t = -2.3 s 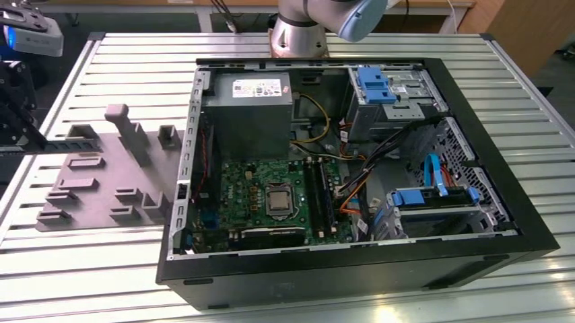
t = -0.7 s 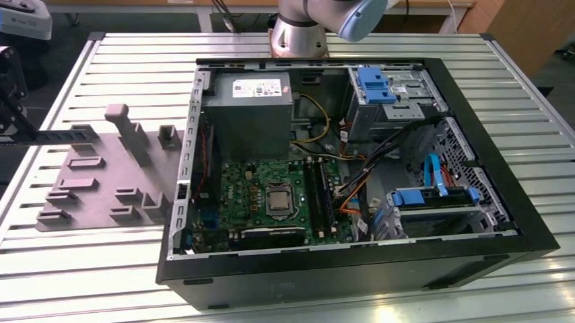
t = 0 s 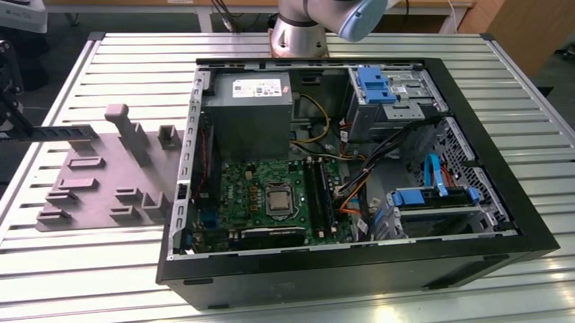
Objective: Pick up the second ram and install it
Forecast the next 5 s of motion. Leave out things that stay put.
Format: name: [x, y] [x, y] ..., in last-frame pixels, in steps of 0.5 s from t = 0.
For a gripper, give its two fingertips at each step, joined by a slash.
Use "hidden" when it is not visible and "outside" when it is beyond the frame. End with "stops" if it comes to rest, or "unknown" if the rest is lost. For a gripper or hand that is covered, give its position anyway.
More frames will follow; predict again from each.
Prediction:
RAM stick: [35, 135] [33, 132] [32, 131] [32, 131] [32, 131] [30, 129] [26, 126] [22, 122] [21, 120] stops
robot gripper: [27, 135]/[29, 132] [25, 133]/[26, 130] [23, 132]/[25, 128] [23, 132]/[25, 128] [23, 131]/[25, 128] [21, 129]/[23, 126] [18, 126]/[20, 122] [14, 122]/[16, 118] [13, 120]/[14, 117] stops

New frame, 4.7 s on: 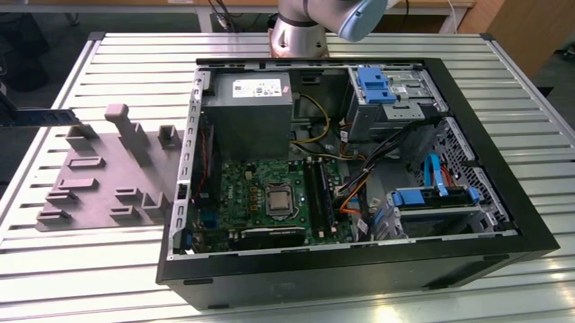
RAM stick: [19, 118] [18, 118] [17, 117] [15, 114] [13, 112] stops
robot gripper: [11, 118]/[13, 115] [10, 118]/[12, 114] [9, 117]/[11, 113] [7, 114]/[8, 111] [4, 112]/[6, 108] stops

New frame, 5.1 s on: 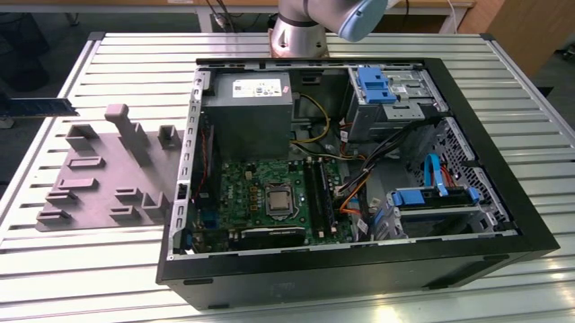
RAM stick: [12, 108] [15, 108] [17, 108] [20, 108] [22, 108] [25, 108] [28, 108] [31, 108] [34, 108] [36, 107] [38, 107]
robot gripper: [4, 108]/[5, 104] [6, 108]/[8, 104] [9, 108]/[11, 104] [12, 108]/[13, 104] [15, 108]/[16, 104] [18, 108]/[19, 104] [21, 108]/[22, 104] [24, 108]/[25, 104] [26, 108]/[28, 104] [30, 108]/[32, 104] [33, 108]/[35, 104]

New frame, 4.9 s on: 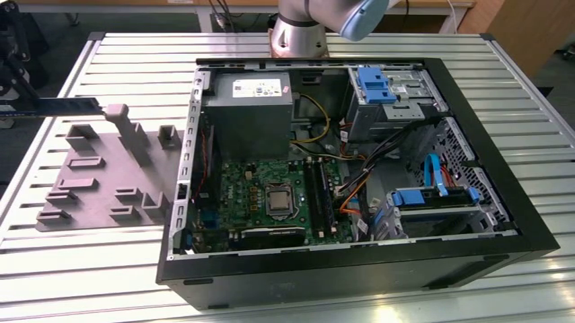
RAM stick: [38, 107] [41, 107] [43, 107] [46, 107] [49, 107] [53, 107] [56, 107] [60, 107] [63, 107] [67, 107] [71, 106]
robot gripper: [32, 108]/[34, 104] [35, 108]/[37, 104] [38, 108]/[40, 104] [41, 108]/[43, 104] [44, 108]/[46, 104] [48, 107]/[50, 104] [52, 107]/[54, 103] [56, 107]/[57, 103] [59, 107]/[61, 103] [63, 107]/[65, 103] [67, 107]/[69, 103]

